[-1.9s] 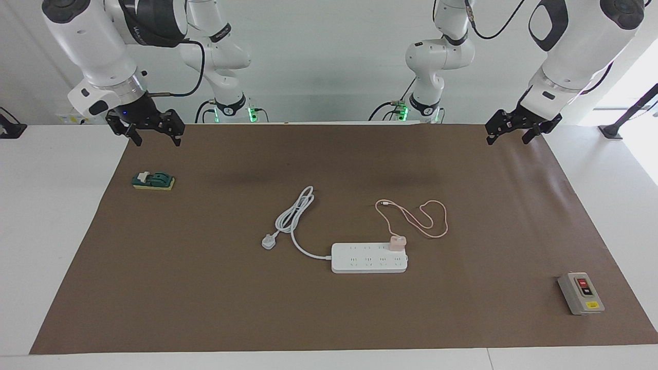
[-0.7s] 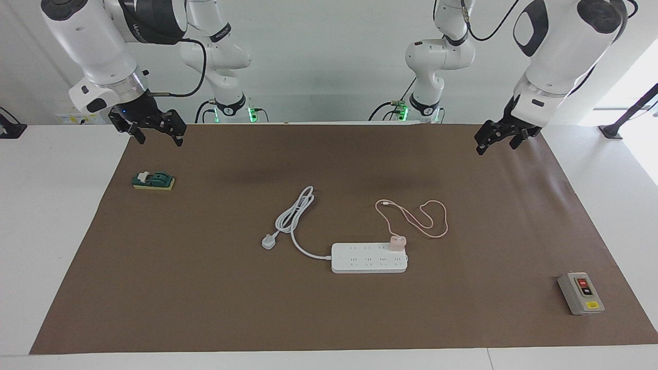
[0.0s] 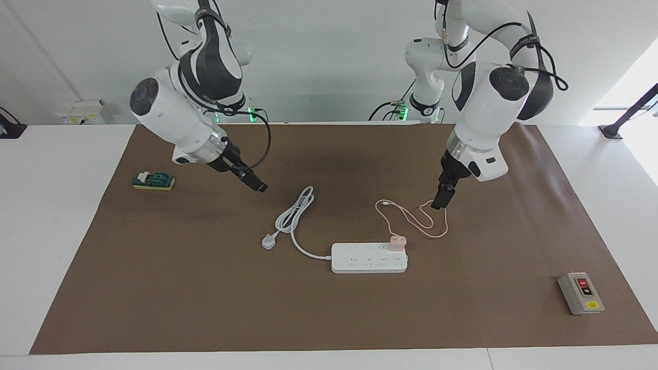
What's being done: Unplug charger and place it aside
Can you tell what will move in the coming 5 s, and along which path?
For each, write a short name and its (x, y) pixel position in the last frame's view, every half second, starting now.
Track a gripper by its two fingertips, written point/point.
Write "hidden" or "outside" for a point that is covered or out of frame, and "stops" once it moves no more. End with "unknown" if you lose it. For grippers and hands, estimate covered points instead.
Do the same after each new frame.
robot's left gripper: (437, 208)/(442, 183) (418, 237)/(414, 209) (402, 247)/(398, 219) (397, 252)/(394, 225) (400, 254)/(396, 227) (401, 255)/(397, 228) (402, 255)/(398, 228) (402, 256)/(398, 229) (401, 256)/(397, 230) (399, 250)/(398, 241) (400, 249)/(399, 240)
robot's right gripper: (249, 173)/(265, 190) (311, 204)/(313, 231) (334, 229)/(337, 257) (345, 243)/(347, 271) (346, 244)/(348, 272) (348, 242)/(350, 270) (353, 239)/(357, 266) (346, 244)/(350, 271) stops

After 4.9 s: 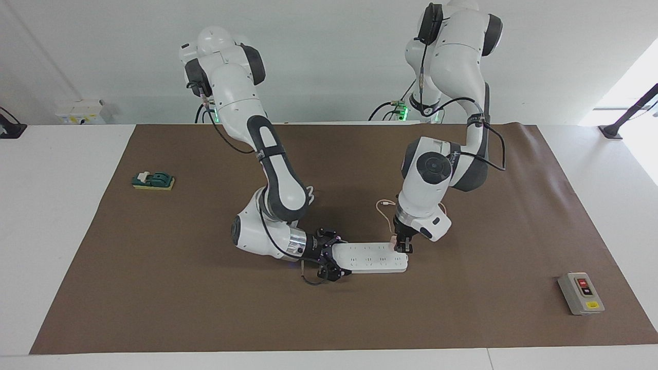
pink charger with cable: (399, 242) (418, 226) (437, 208) (460, 201) (479, 196) (485, 196) (488, 205) (492, 209) stops
robot's left gripper: (400, 250)/(399, 241) (421, 232)/(420, 222) (434, 210)/(439, 203) (463, 190)/(471, 186) (473, 197)/(482, 194) (480, 195)/(489, 194) (493, 195)/(507, 193) (503, 194)/(530, 189) (514, 183)/(542, 178) (522, 148)/(553, 143) (500, 146)/(533, 142)
robot's right gripper: (345, 246)/(348, 272) (345, 246)/(348, 272) (346, 246)/(349, 273) (343, 241)/(345, 269) (304, 219)/(308, 247) (256, 191)/(265, 217) (189, 171)/(212, 185) (130, 160)/(165, 162) (99, 131)/(138, 129) (107, 123)/(147, 122) (111, 126)/(150, 126)

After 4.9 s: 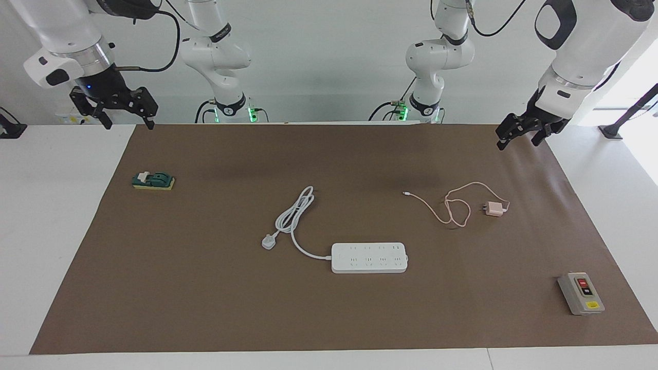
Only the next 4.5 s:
robot's left gripper: (503, 147)/(535, 142) (490, 145)/(523, 142) (483, 144)/(516, 141) (480, 149)/(512, 146) stops

